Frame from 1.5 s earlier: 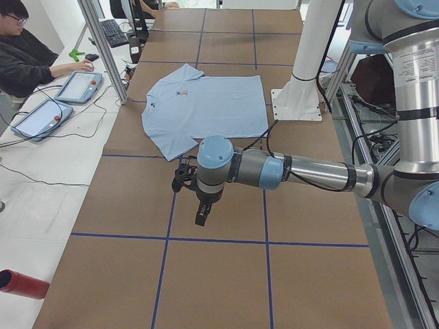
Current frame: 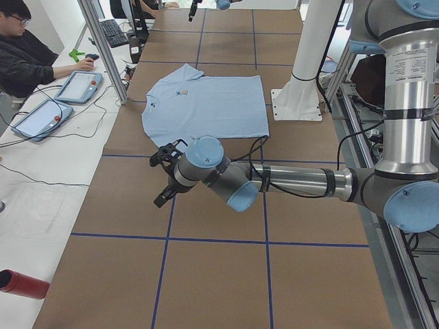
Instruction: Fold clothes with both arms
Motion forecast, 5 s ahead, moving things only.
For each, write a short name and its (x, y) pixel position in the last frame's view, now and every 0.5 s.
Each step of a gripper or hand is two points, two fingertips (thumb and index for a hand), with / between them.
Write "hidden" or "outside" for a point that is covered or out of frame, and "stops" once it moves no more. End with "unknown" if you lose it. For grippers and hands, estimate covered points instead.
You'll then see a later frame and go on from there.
robot's right gripper: (191, 23)/(191, 19) (182, 48)/(184, 45) (185, 61)/(187, 58) (188, 65)/(189, 63) (188, 67)/(189, 64) (187, 66)/(188, 64) (186, 65)/(187, 63) (185, 66)/(185, 65) (183, 64)/(183, 63) (182, 64)/(182, 64) (181, 75)/(181, 75)

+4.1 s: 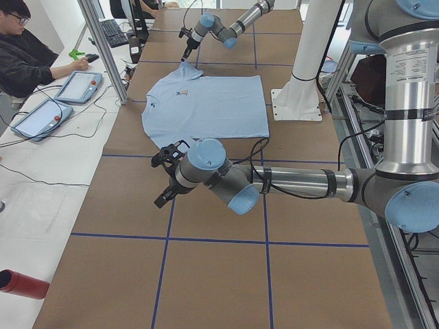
robot's left gripper: (161, 202)/(179, 186) (161, 203)/(179, 186) (161, 203)/(179, 186) (161, 203)/(179, 187) (158, 200)/(177, 184) (157, 190)/(173, 172) (153, 168)/(160, 150) (153, 159)/(155, 146) (164, 156)/(164, 145) (165, 159)/(165, 149) (169, 161)/(169, 152)
robot's right gripper: (183, 62)/(183, 62) (182, 68)/(182, 68) (180, 77)/(180, 77) (179, 82)/(180, 80) (175, 75)/(178, 66) (179, 37)/(179, 29) (184, 6)/outside outside stops

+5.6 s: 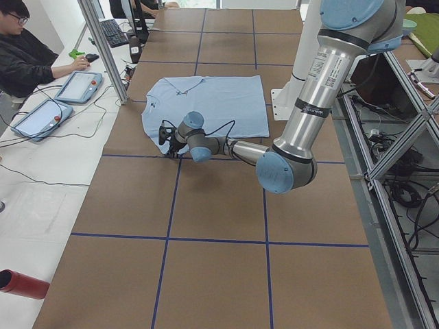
human hand: (85, 58)/(90, 64) (79, 55)/(85, 61) (73, 52)/(80, 58) stops
robot's left gripper: (169, 154)/(169, 153) (168, 136)/(168, 136) (172, 124)/(172, 124) (172, 122)/(172, 121) (173, 121)/(173, 119) (176, 120)/(175, 109) (185, 116)/(185, 103) (206, 111)/(207, 96) (231, 113)/(230, 98) (256, 121)/(253, 111) (266, 131)/(263, 123)
robot's right gripper: outside outside outside outside outside (193, 1)/outside (197, 15)/(197, 10) (213, 37)/(214, 32) (236, 54)/(239, 50) (246, 61)/(249, 58) (247, 62)/(250, 59)

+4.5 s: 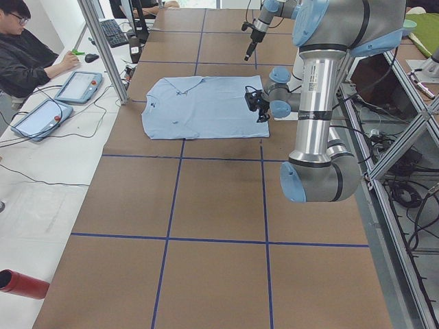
robot's left gripper: (258, 122)/(254, 112) (267, 132)/(263, 123) (268, 137)/(264, 129) (268, 138)/(265, 131) (268, 137)/(266, 132) (267, 133)/(267, 133) (267, 129)/(267, 129) stops
robot's right gripper: (246, 62)/(249, 58) (247, 62)/(250, 59) (247, 62)/(250, 59) (246, 63)/(249, 59) (246, 63)/(249, 59) (247, 65)/(250, 61) (251, 71)/(253, 67) (253, 78)/(255, 74) (253, 79)/(255, 75) (256, 80)/(257, 76) (257, 79)/(258, 76)

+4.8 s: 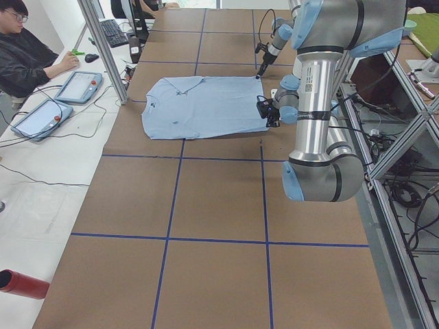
robot's left gripper: (267, 126)/(267, 126) (267, 127)/(267, 127) (267, 127)/(267, 127) (267, 125)/(267, 125) (273, 103)/(273, 103) (272, 82)/(272, 82) (240, 83)/(240, 83) (203, 97)/(203, 97) (182, 116)/(182, 115) (173, 129)/(173, 128) (171, 131)/(171, 131)
robot's right gripper: (257, 80)/(258, 76) (257, 79)/(258, 75) (257, 78)/(258, 77) (257, 77)/(257, 77) (261, 59)/(262, 59) (260, 42)/(260, 42) (237, 42)/(238, 42) (207, 50)/(207, 50) (191, 62)/(191, 62) (186, 69)/(186, 68) (185, 69)/(185, 69)

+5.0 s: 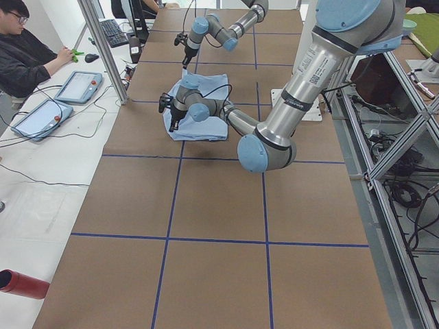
light blue T-shirt: (197, 109) (197, 109) (197, 109) (197, 109) (197, 109) (197, 109) (197, 109) (194, 112) (190, 117) (186, 121) (182, 124)
robot's left gripper: (171, 131)/(171, 131) (171, 131)/(171, 130) (180, 131)/(182, 120) (207, 134)/(209, 120) (218, 139)/(218, 128) (221, 139)/(222, 132) (223, 137)/(223, 135) (222, 139)/(222, 139) (198, 148)/(198, 148) (162, 150)/(162, 150) (144, 155)/(145, 154)

